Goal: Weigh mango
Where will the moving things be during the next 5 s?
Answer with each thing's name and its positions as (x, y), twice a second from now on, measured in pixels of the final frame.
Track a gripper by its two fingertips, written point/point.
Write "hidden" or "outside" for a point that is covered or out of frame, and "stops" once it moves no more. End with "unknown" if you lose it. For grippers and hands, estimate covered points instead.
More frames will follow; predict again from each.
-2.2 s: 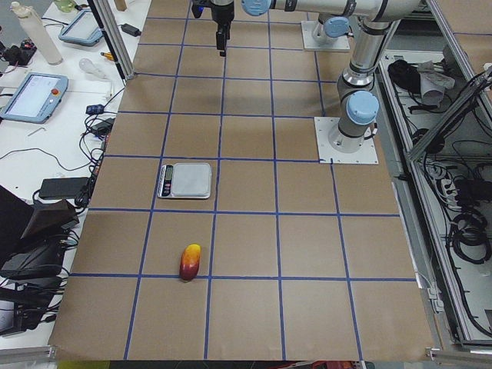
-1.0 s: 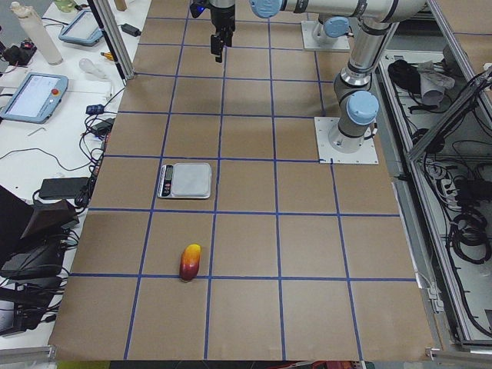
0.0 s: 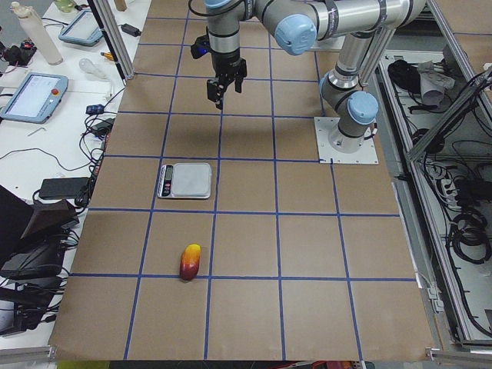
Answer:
red and yellow mango: (190, 262) (190, 262) (190, 262) (190, 262) (190, 262) (190, 262) (190, 262) (190, 262) (188, 258) (185, 249) (181, 240)
robot's left gripper: (220, 108)/(238, 93) (220, 149)/(242, 134) (204, 194)/(229, 181) (187, 231)/(214, 220) (181, 254)/(208, 246) (179, 261)/(205, 257) (178, 265)/(204, 263) (178, 265)/(203, 264) (179, 267)/(202, 266) (183, 266)/(199, 266) (175, 246)/(191, 247)

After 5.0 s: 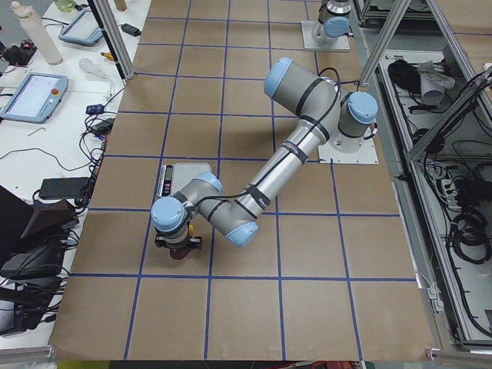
red and yellow mango: (181, 241) (180, 206) (180, 183) (182, 172) stops
robot's left gripper: (175, 248)/(192, 249) (173, 213)/(189, 214) (176, 184)/(191, 185) (177, 180)/(192, 180) (179, 180)/(194, 181) (175, 178)/(197, 178) (182, 163)/(205, 161) (198, 134)/(223, 129) (220, 113)/(244, 102) (227, 93)/(244, 78) (229, 71)/(239, 55)

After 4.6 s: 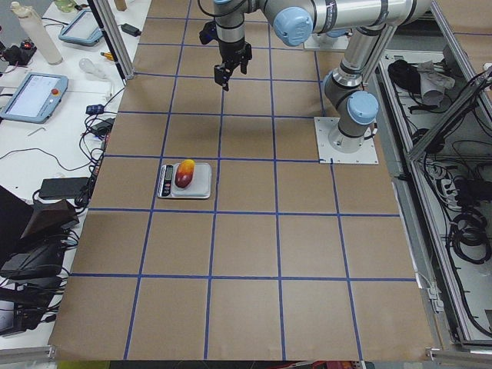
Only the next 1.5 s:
robot's left gripper: (227, 90)/(243, 75) (230, 69)/(238, 53) (233, 58)/(236, 42) (230, 55)/(233, 40)

